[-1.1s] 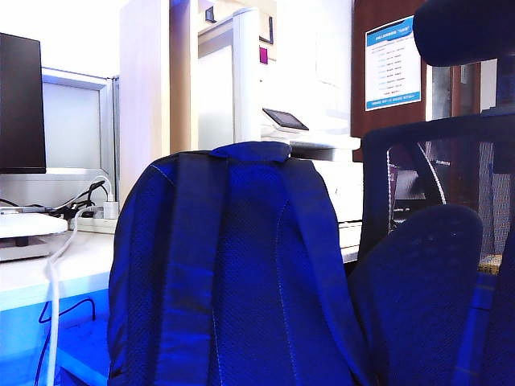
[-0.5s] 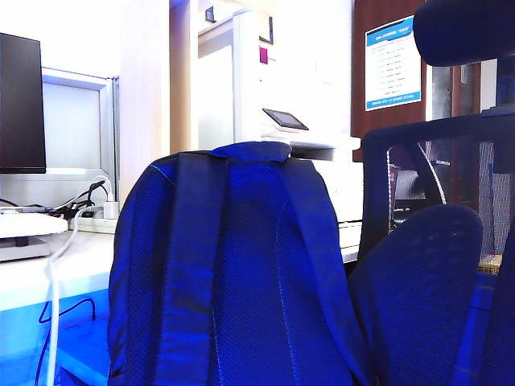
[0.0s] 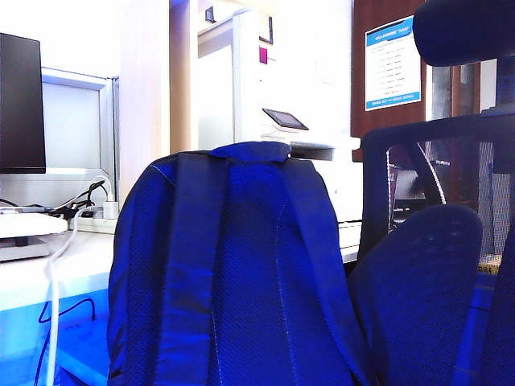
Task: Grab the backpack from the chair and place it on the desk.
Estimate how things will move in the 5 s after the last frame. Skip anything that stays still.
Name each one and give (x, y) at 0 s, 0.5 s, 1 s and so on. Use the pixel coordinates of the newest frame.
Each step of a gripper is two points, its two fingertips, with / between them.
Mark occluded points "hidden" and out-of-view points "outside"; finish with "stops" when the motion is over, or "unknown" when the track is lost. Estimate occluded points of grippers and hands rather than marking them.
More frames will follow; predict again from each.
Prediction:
dark blue backpack: (235, 281) (235, 281) (235, 281) (235, 281) (236, 282) (236, 282) (197, 249) (121, 117) (71, 101) hidden hidden
robot's left gripper: outside outside outside (108, 147)/(141, 121) (140, 187)/(174, 173) (176, 194)/(176, 193) (170, 102)/(172, 101) outside outside outside outside
robot's right gripper: outside (506, 135)/(507, 136) (496, 35)/(510, 47) outside (445, 16)/(484, 54) (423, 18)/(456, 62) (415, 6)/(443, 58) outside/(427, 51) outside/(416, 39) outside/(414, 36) outside/(414, 37)

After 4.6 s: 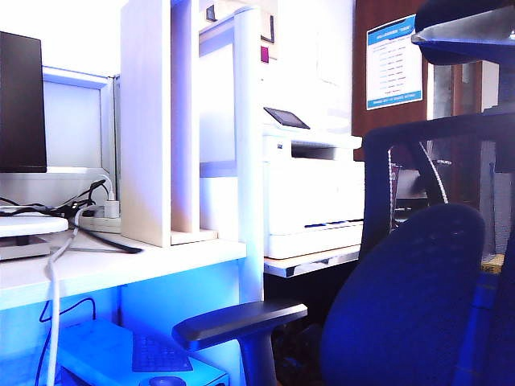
robot's right gripper: outside/(414, 37) outside/(414, 37) outside/(417, 30) outside outside outside outside outside outside outside outside

